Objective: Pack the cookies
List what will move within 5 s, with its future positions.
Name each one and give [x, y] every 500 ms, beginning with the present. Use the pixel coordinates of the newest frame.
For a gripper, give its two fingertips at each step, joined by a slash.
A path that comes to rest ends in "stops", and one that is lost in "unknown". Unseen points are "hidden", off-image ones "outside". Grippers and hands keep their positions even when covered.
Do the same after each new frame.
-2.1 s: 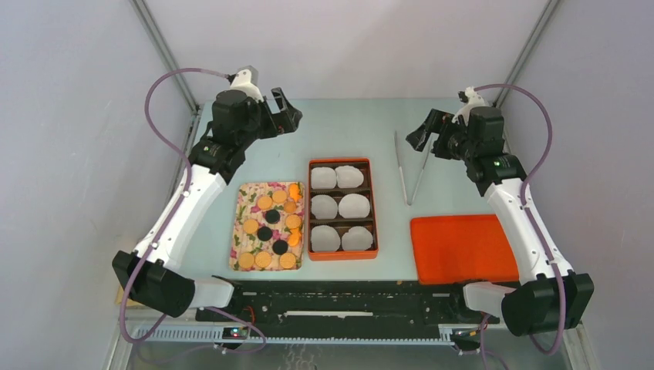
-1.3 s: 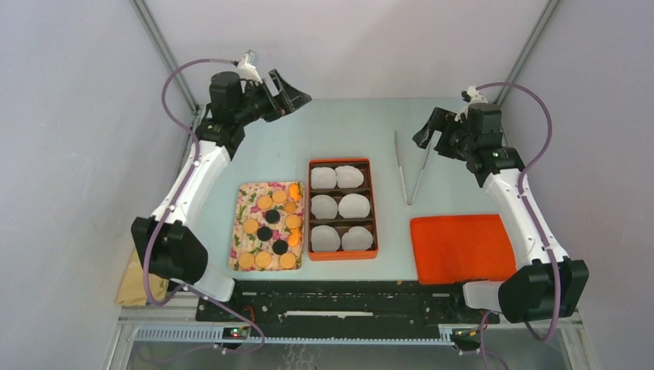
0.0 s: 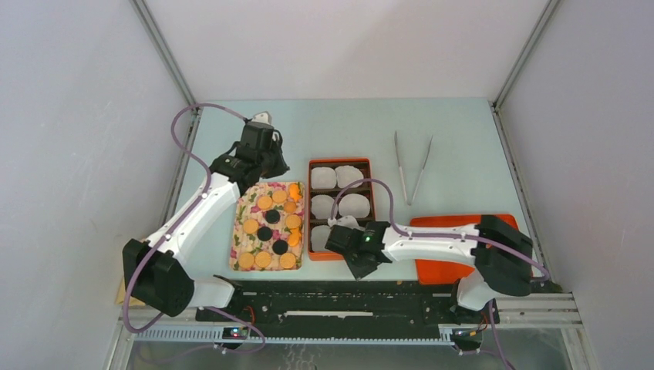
orange box with white paper cups: [342, 208] [340, 192] [340, 180] [339, 172] [336, 165] [319, 166] [314, 163] [313, 160] stops
left gripper: [280, 173]/[287, 169] [282, 168]/[289, 164] [300, 143]/[307, 141] [305, 138]/[312, 136] [297, 152]/[305, 151] [280, 167]/[288, 168] [272, 171]/[280, 172] [265, 177]/[273, 176] [258, 183]/[266, 180] stops
right gripper: [354, 266]/[361, 266] [367, 232]/[374, 233] [374, 213]/[381, 214] [377, 200]/[384, 202] [373, 186]/[380, 188] [367, 173]/[374, 176] [346, 187]/[353, 191] [324, 211]/[331, 215] [302, 235]/[309, 239] [298, 242]/[305, 247] [296, 248]/[303, 252]

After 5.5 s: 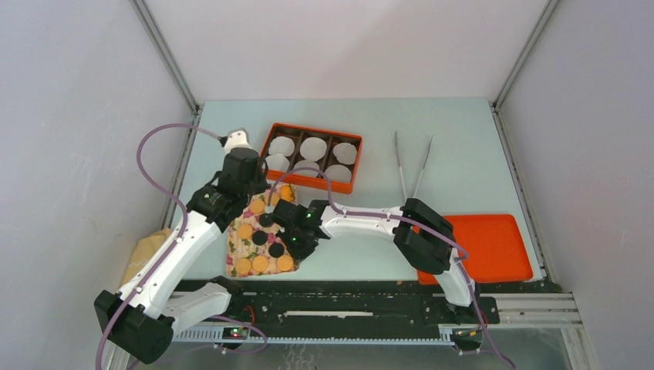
floral cookie tray: [263, 230] [263, 230] [283, 234] [304, 227] [323, 220] [324, 219] [324, 219] [323, 221] stops
round black cookie: [260, 238] [260, 238] [281, 241] [307, 232] [332, 223] [333, 222] [333, 222] [333, 224] stops
round golden cookie: [244, 231] [244, 231] [263, 240] [293, 238] [320, 235] [322, 234] [322, 234] [322, 237] stops
left gripper: [259, 190]/[267, 187] [260, 190]/[268, 187] [263, 191]/[271, 187] [269, 191]/[277, 186] [277, 195]/[284, 191] [284, 222]/[292, 219] [298, 233]/[306, 227] [301, 215]/[309, 210] [301, 191]/[310, 188] [298, 185]/[307, 182] [294, 179]/[302, 178]
right gripper: [293, 254]/[300, 259] [292, 258]/[299, 262] [323, 247]/[331, 250] [346, 222]/[354, 224] [367, 198]/[375, 199] [366, 195]/[374, 196] [365, 194]/[373, 195] [354, 176]/[363, 177] [343, 156]/[353, 156] [342, 173]/[351, 173] [352, 182]/[360, 182]

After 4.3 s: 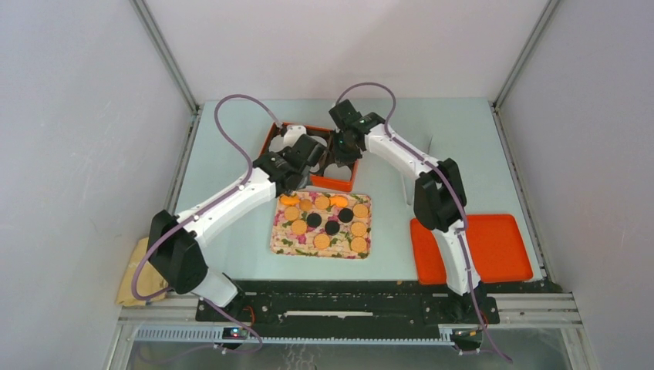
orange box with white paper cups: [309, 156] [318, 159] [322, 159] [320, 160] [317, 166] stops
left gripper: [300, 187]/[309, 184] [295, 181]/[304, 179] [291, 176]/[299, 176] [285, 171]/[293, 171] [276, 183]/[284, 183] [275, 169]/[288, 163] [290, 177]/[306, 169] [297, 182]/[314, 175] [299, 184]/[316, 178] stops
right gripper: [338, 166]/[347, 166] [348, 183]/[357, 183] [357, 181]/[365, 181] [356, 181]/[364, 181] [358, 182]/[366, 181] [352, 163]/[367, 162] [377, 175]/[408, 176] [393, 186]/[428, 189] [391, 174]/[423, 180] [394, 177]/[421, 182] [395, 179]/[423, 182]

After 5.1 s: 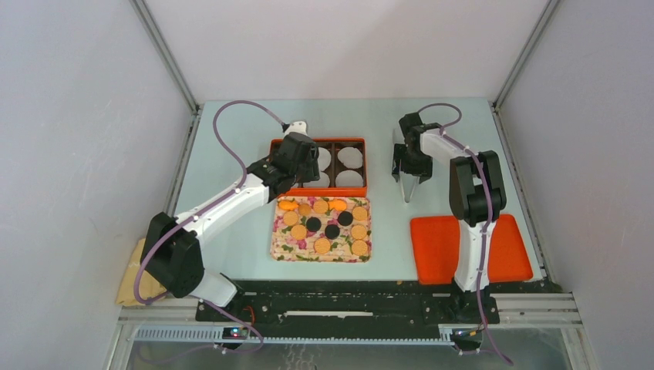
metal tongs: [409, 166] [410, 167] [396, 176] [383, 179] [370, 184] [356, 225] [355, 249] [355, 250] [357, 251] [351, 247] [336, 217]
round black cookie: [332, 232] [332, 232] [332, 232] [332, 232] [332, 232] [332, 232] [332, 232] [333, 231] [334, 230] [330, 226] [316, 199]
left gripper: [301, 185]/[318, 179] [301, 185]/[318, 179] [314, 160]/[328, 156] [313, 150]/[329, 145] [304, 153]/[319, 145] [285, 172]/[299, 162] [280, 184]/[293, 175] [280, 186]/[293, 177] [280, 188]/[293, 180] [280, 189]/[293, 182] [272, 187]/[286, 179]
right gripper: [395, 179]/[423, 182] [402, 182]/[418, 183] [393, 189]/[408, 186] [385, 192]/[400, 187] [377, 199]/[390, 193] [362, 241]/[376, 232] [361, 266]/[375, 257] [360, 269]/[375, 261] [362, 269]/[376, 261] [356, 265]/[370, 256] [342, 235]/[356, 227]

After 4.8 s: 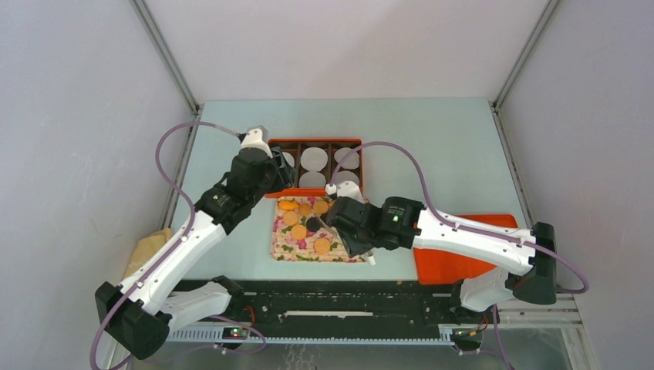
metal tongs: [346, 236] [321, 188] [298, 169] [299, 169] [298, 169] [302, 168] [319, 196] [339, 250] [348, 272] [352, 282] [354, 285]
round black cookie: [325, 218] [302, 171] [278, 155] [280, 160] stops
left gripper: [279, 189]/[292, 183] [262, 184]/[276, 174] [251, 182]/[264, 172] [251, 182]/[264, 172] [256, 183]/[268, 173] [258, 183]/[269, 173] [254, 184]/[266, 173] [257, 188]/[269, 177] [259, 190]/[270, 179] stops
right gripper: [353, 256]/[367, 247] [325, 203]/[339, 196] [302, 179]/[316, 172] [303, 177]/[316, 170] [303, 177]/[317, 169] [308, 181]/[324, 171] [327, 217]/[344, 205] [344, 271]/[362, 261] [350, 293]/[368, 283] [354, 301]/[373, 292] [356, 303]/[375, 294]

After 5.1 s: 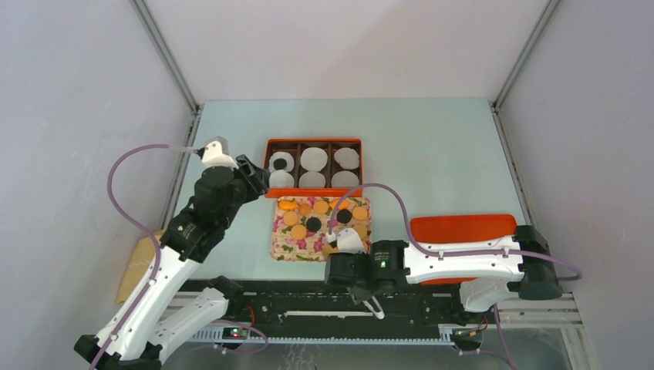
metal tongs: [354, 285] [348, 253] [348, 268] [352, 267] [353, 266] [354, 266] [345, 234] [327, 177] [325, 166] stops
round golden cookie: [328, 251] [328, 251] hidden hidden hidden hidden [324, 215] [310, 159] stops
right gripper: [357, 303]/[375, 293] [351, 270]/[367, 262] [351, 284]/[365, 275] [354, 284]/[369, 275] [355, 283]/[370, 274] [356, 282]/[371, 274] [348, 248]/[362, 241] [330, 191]/[345, 185] [327, 174]/[342, 168] [329, 174]/[345, 168] [329, 186]/[347, 178]

